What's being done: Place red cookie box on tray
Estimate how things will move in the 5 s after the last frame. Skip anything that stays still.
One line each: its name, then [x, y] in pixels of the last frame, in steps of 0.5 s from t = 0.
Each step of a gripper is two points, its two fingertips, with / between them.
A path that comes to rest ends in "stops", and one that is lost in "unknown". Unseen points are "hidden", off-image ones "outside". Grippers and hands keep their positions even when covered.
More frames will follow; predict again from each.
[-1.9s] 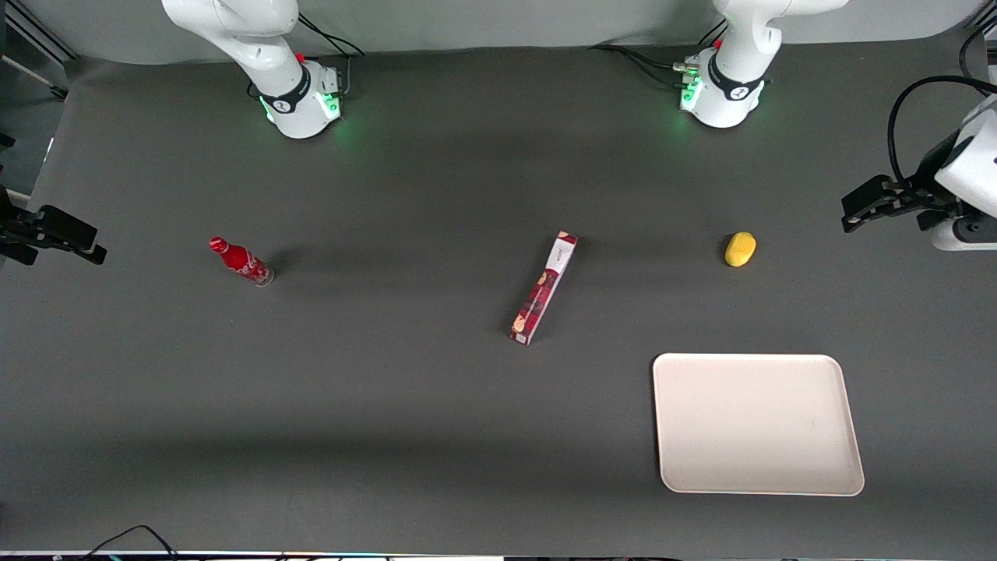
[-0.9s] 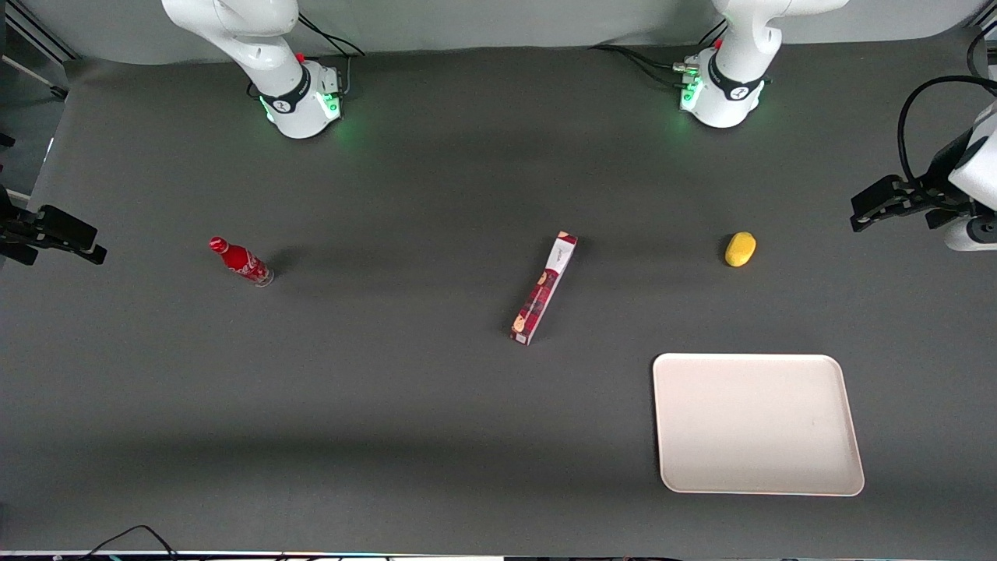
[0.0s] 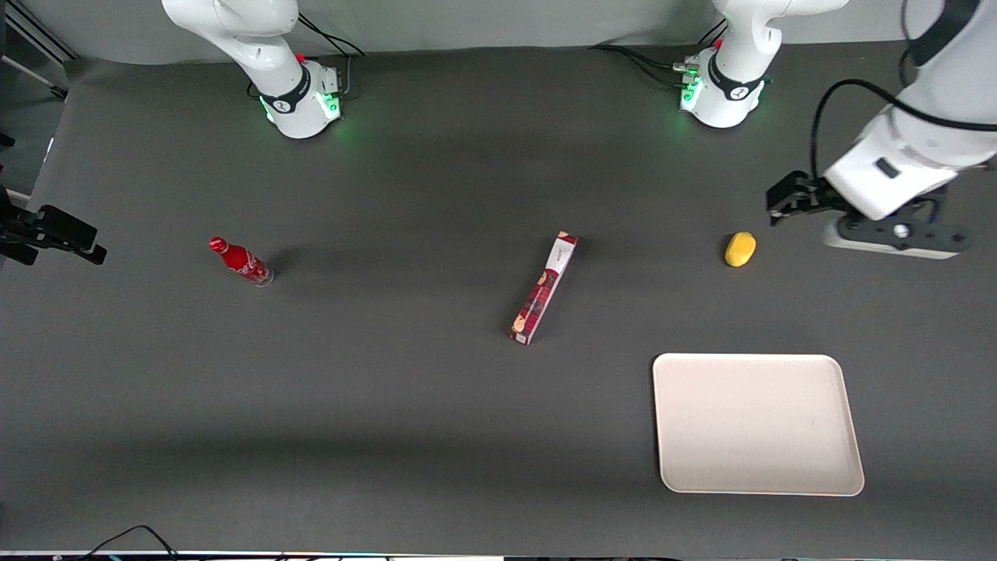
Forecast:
red cookie box: [544, 288] [544, 288] [544, 288] [544, 288] [544, 288] [544, 288] [544, 288] [543, 288] [548, 297] [562, 299] [590, 279]
gripper: [775, 222]/[842, 229] [666, 236]/[725, 251] [592, 260]/[642, 279] [552, 271]/[596, 290] [541, 274]/[581, 290] [533, 278]/[572, 292] [524, 274]/[562, 289] [528, 278]/[556, 290] [539, 287]/[544, 289] [564, 298]/[569, 299] [585, 256]/[591, 257]

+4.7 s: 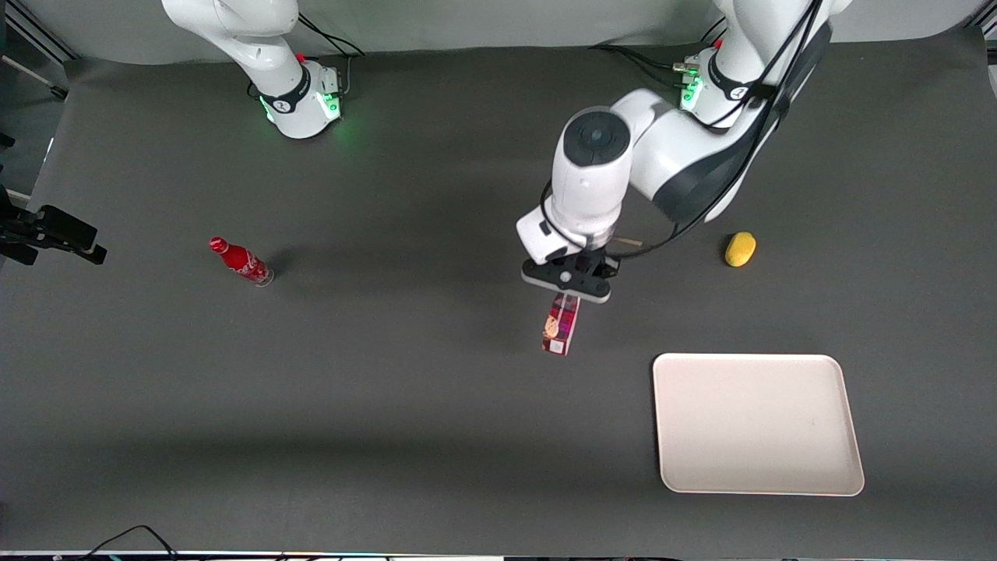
red cookie box: [570, 293] [625, 278] [750, 316] [856, 354] [852, 383] [847, 413] [843, 423] stops
gripper: [571, 279]/[577, 281] [618, 265]/[624, 266] [748, 313]/[755, 314] [848, 352]/[854, 352] [843, 394]/[849, 394] [840, 407]/[845, 408] [837, 418]/[842, 419] [830, 423]/[844, 423] [816, 421]/[864, 422] [825, 426]/[876, 428] [833, 356]/[892, 358]

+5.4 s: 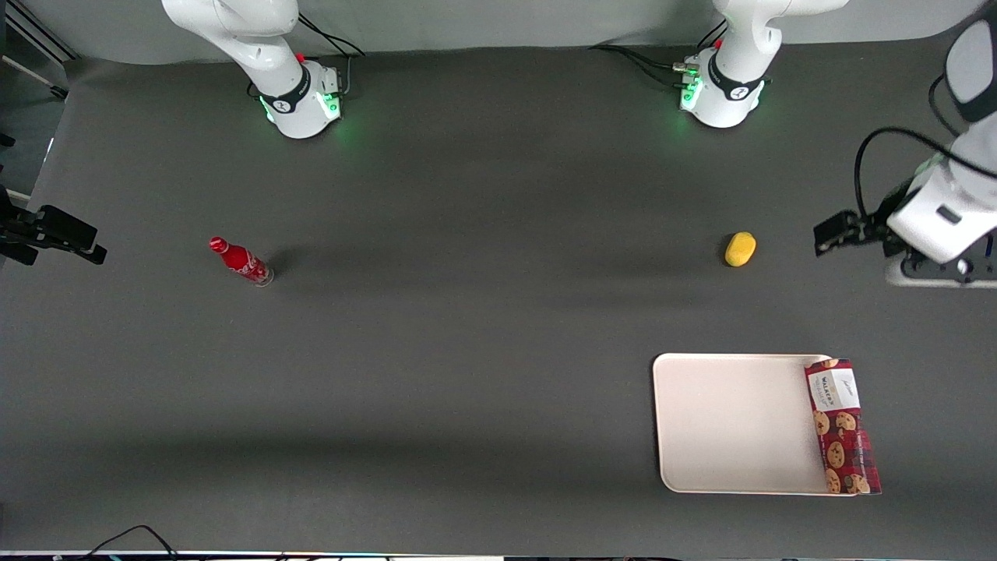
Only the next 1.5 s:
gripper: [818, 253]/[882, 254] [824, 218]/[888, 218] [819, 218]/[885, 218] [837, 209]/[905, 209]

